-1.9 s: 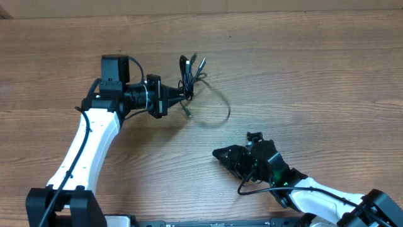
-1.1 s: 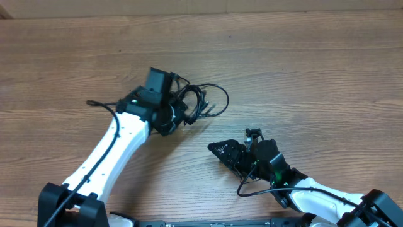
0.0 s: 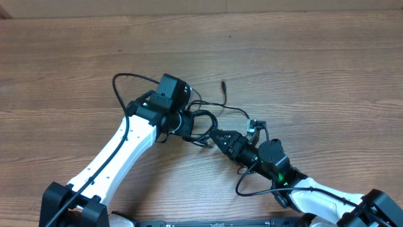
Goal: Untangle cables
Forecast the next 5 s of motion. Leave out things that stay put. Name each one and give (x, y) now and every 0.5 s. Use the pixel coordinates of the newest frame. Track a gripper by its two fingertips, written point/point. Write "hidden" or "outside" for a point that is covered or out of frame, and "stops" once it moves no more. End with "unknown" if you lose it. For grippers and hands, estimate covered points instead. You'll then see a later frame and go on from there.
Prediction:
tangled black cables: (204, 124) (202, 135) (201, 146) (199, 158) (198, 159) (199, 159) (195, 153) (190, 145) (195, 141) (197, 139) (200, 141)
robot's left gripper: (187, 126)/(187, 126) (197, 132)/(201, 133) (192, 121)/(216, 129) (189, 128)/(213, 135) (175, 140)/(199, 142) (187, 147)/(202, 143) (189, 146)/(189, 145) (166, 134)/(166, 133) (175, 136)/(175, 136) (178, 135)/(178, 135) (179, 138)/(179, 137)
robot's right gripper: (212, 133)/(219, 140) (214, 136)/(216, 138) (209, 152)/(209, 152) (202, 161)/(202, 161) (201, 164)/(201, 163) (201, 162)/(201, 162) (204, 158)/(204, 158) (209, 149)/(216, 151) (205, 146)/(218, 149) (203, 150)/(213, 157) (206, 151)/(216, 158)

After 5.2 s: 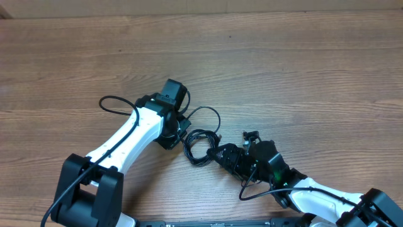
tangled black cables: (201, 143) (198, 143) (186, 149) (201, 148) (203, 152) (205, 153) (204, 149) (205, 150) (202, 149) stops
robot's left gripper: (179, 138)/(179, 138) (174, 140)/(174, 140) (158, 151)/(158, 151) (181, 159)/(181, 159) (188, 164)/(188, 164) (187, 163)/(187, 163) (188, 161)/(188, 161) (188, 161)/(188, 161) (173, 149)/(173, 149) (171, 143)/(172, 143) (176, 134)/(176, 134)
robot's right gripper: (209, 152)/(221, 162) (212, 151)/(224, 160) (211, 152)/(224, 161) (208, 164)/(221, 181) (217, 155)/(222, 170) (212, 152)/(218, 174) (213, 158)/(216, 172) (217, 165)/(217, 165) (215, 160)/(216, 160) (214, 155)/(214, 155) (217, 148)/(218, 148)

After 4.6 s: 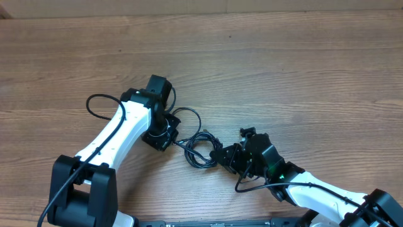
tangled black cables: (199, 146) (203, 146) (207, 147) (201, 152) (203, 151) (205, 150) (206, 150) (206, 150) (204, 147) (203, 142) (203, 135)
robot's left gripper: (172, 142)/(172, 141) (176, 133)/(176, 133) (186, 132)/(186, 132) (189, 132)/(189, 132) (189, 136)/(189, 136) (192, 138)/(192, 138) (194, 141)/(194, 141) (194, 143)/(194, 143) (192, 144)/(194, 143) (175, 139)/(191, 130) (167, 150)/(187, 137)
robot's right gripper: (214, 155)/(214, 155) (218, 148)/(218, 148) (221, 153)/(221, 153) (211, 157)/(211, 157) (213, 154)/(213, 154) (213, 150)/(214, 151) (213, 149)/(213, 149) (212, 147)/(212, 147) stops

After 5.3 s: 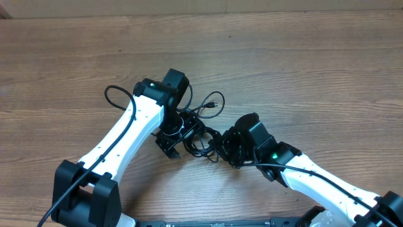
tangled black cables: (203, 134) (204, 134) (206, 134) (207, 134) (207, 136) (205, 138) (203, 137) (201, 136) (204, 136) (211, 137) (212, 138)
robot's left gripper: (182, 157)/(202, 138) (191, 159)/(204, 142) (194, 161)/(203, 146) (198, 151)/(198, 150) (197, 149)/(197, 149) (193, 148)/(193, 148) (191, 147)/(191, 146) (189, 146)/(189, 145) (191, 147)/(191, 145) (203, 151)/(203, 150) (203, 148)/(203, 147)
robot's right gripper: (212, 144)/(212, 144) (212, 144)/(212, 144) (212, 144)/(212, 144) (213, 144)/(213, 144) (210, 141)/(216, 149) (220, 148)/(231, 163) (217, 158)/(231, 173) (211, 166)/(225, 181) (210, 155)/(224, 168) (224, 142)/(235, 154) (231, 146)/(238, 153)

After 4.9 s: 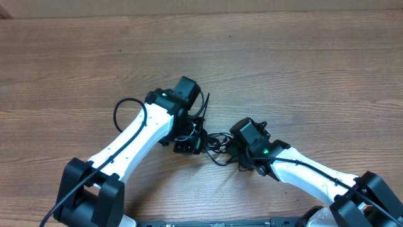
tangled black cables: (215, 139) (199, 131) (194, 131) (190, 130) (190, 130) (191, 129) (192, 128) (194, 126) (197, 123) (195, 122) (192, 121)
robot's left gripper: (206, 151)/(206, 150) (181, 131)/(181, 131) (176, 126)/(176, 125) (174, 128)/(174, 128) (170, 129)/(170, 129) (178, 128)/(178, 128) (178, 125)/(178, 124) (181, 122)/(181, 122) (186, 122)/(186, 122) (185, 108)/(185, 108) (164, 89)/(164, 89)
robot's right gripper: (230, 145)/(237, 152) (233, 147)/(239, 152) (216, 137)/(234, 156) (213, 151)/(230, 175) (202, 145)/(219, 169) (210, 122)/(228, 140) (209, 128)/(229, 143) (205, 129)/(226, 142) (215, 133)/(227, 141) (224, 146)/(224, 147) (233, 156)/(233, 156)

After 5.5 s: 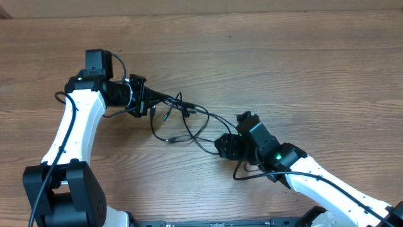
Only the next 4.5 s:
tangled black cables: (188, 120) (197, 128) (198, 128) (198, 128) (190, 131) (182, 136) (182, 132) (185, 126) stops
robot's left gripper: (166, 97)/(166, 97) (181, 106)/(181, 106) (182, 106)/(182, 106) (183, 106)/(183, 106) (171, 102)/(171, 101) (153, 104)/(152, 104) (134, 108)/(134, 108) (138, 94)/(138, 94) (150, 62)/(150, 61) (178, 88)/(178, 87)
robot's right gripper: (218, 143)/(236, 145) (202, 139)/(220, 141) (193, 134)/(211, 129) (193, 128)/(199, 126) (188, 139)/(188, 139) (186, 150)/(186, 149) (215, 128)/(215, 128) (237, 123)/(246, 126) (232, 121)/(251, 127) (228, 126)/(245, 127)

